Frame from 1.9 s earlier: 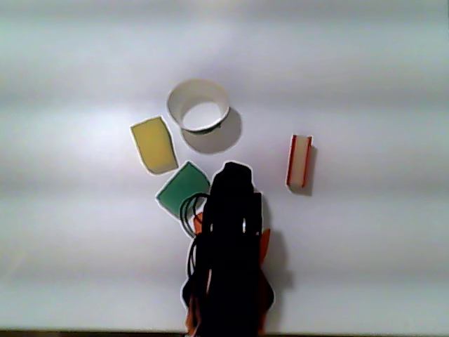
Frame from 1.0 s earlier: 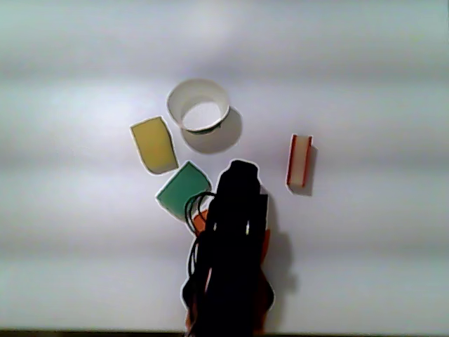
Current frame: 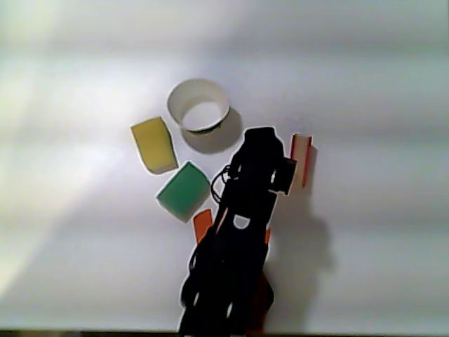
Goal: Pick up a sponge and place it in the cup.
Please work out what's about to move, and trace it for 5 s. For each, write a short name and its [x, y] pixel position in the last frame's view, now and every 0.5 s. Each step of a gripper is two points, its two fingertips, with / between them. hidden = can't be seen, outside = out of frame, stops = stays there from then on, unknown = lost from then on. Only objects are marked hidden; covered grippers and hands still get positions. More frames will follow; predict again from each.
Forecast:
red and white sponge: [300, 162] [300, 162] [300, 162] [300, 162] [300, 162] [300, 162] [300, 162] [301, 161] [303, 160] [306, 158] [308, 157]
black robot gripper: [251, 155]/[258, 157] [263, 131]/[270, 133] [265, 134]/[272, 136] [245, 166]/[253, 167] [256, 168]/[267, 171] [266, 165]/[285, 171] [276, 159]/[307, 167] [282, 157]/[319, 170] [283, 163]/[318, 181] [284, 168]/[316, 193] [287, 155]/[330, 185]

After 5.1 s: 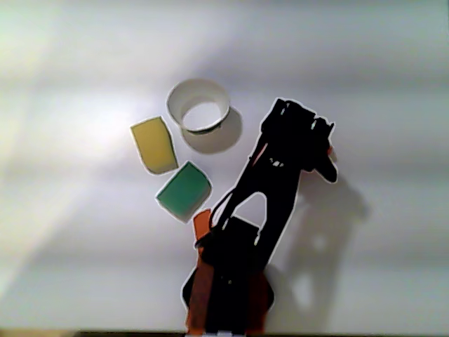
red and white sponge: [309, 157] [311, 150] hidden [206, 85] [186, 89] [201, 93] [203, 107] stops
black robot gripper: [288, 150]/[335, 180] [297, 136]/[333, 159] [292, 156]/[308, 169] [216, 100]/[229, 117] [173, 82]/[188, 101] [200, 86]/[219, 103] [222, 120]/[237, 127] [226, 168]/[235, 170] [228, 190]/[235, 190] stops

